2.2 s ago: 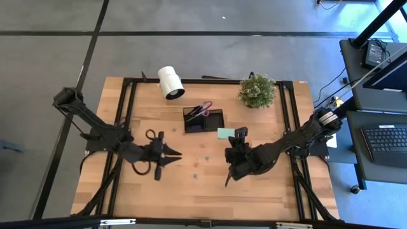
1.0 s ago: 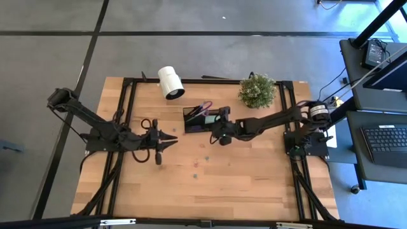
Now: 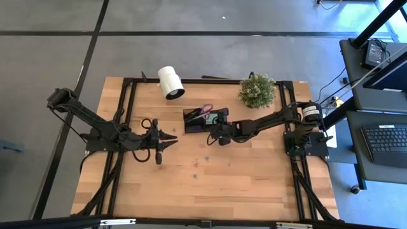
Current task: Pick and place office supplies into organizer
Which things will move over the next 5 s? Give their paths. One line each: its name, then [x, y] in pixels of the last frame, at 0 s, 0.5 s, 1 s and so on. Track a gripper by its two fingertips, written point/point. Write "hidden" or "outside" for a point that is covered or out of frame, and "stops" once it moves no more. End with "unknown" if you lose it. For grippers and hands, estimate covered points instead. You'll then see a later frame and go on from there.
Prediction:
robot's left gripper: [178, 138]/[178, 141] [178, 138]/[178, 141] [178, 138]/[178, 141] [178, 138]/[178, 141] [179, 140]/[180, 145] [193, 144]/[192, 150] [203, 144]/[202, 150] [203, 140]/[201, 145] [203, 143]/[201, 148] stops
robot's right gripper: [216, 125]/[215, 121] [216, 124]/[216, 119] [215, 125]/[215, 121] [203, 140]/[203, 136] [221, 141]/[221, 137] [229, 138]/[230, 134] stops

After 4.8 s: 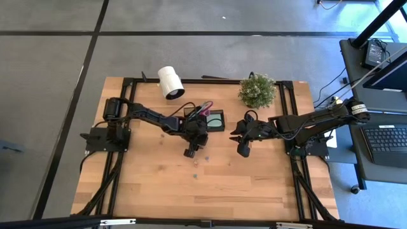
small pink clip: [202, 146] [202, 146] [202, 146] [202, 146] hidden hidden hidden [196, 128] stops
robot's left gripper: [204, 144]/[202, 149] [202, 146]/[200, 150] [202, 147]/[201, 150] [203, 147]/[202, 149] [199, 132]/[199, 134] [196, 126]/[196, 128] [195, 122]/[195, 126] [197, 143]/[196, 148] [196, 160]/[196, 166] [196, 159]/[198, 166] [194, 168]/[196, 174]

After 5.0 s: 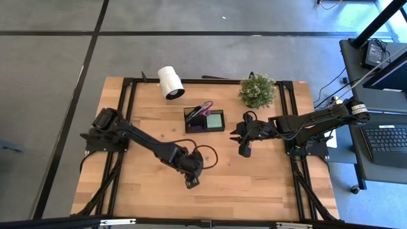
robot's left gripper: [194, 168]/[196, 174] [193, 161]/[196, 166] [194, 159]/[198, 163] [193, 162]/[197, 166] [192, 160]/[196, 164] [191, 157]/[196, 160] [190, 158]/[194, 161] stops

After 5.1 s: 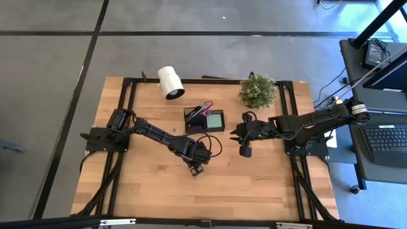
robot's left gripper: [191, 159]/[192, 161] [192, 158]/[192, 161] [193, 158]/[193, 160] [194, 155]/[194, 158] [194, 136]/[194, 139] [193, 122]/[194, 125] [193, 121]/[194, 124] [186, 126]/[188, 130] [175, 129]/[177, 133] [172, 130]/[174, 135] [173, 126]/[175, 132]

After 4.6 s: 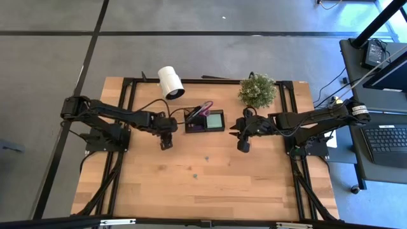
robot's left gripper: [170, 131]/[172, 136] [173, 125]/[175, 131] [175, 126]/[176, 132] [173, 130]/[174, 135] [172, 131]/[173, 134] [173, 131]/[173, 133] [182, 131]/[182, 132] [189, 126]/[189, 128] [191, 127]/[191, 129] stops

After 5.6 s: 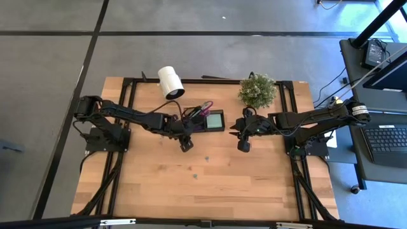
robot's left gripper: [188, 132]/[190, 137] [190, 136]/[193, 141] [182, 131]/[186, 134] [182, 133]/[187, 135] [181, 133]/[186, 135] [180, 134]/[185, 135] [180, 135]/[184, 136] [180, 136]/[183, 137] [181, 136]/[183, 136] [186, 134]/[188, 135] [193, 128]/[195, 129]

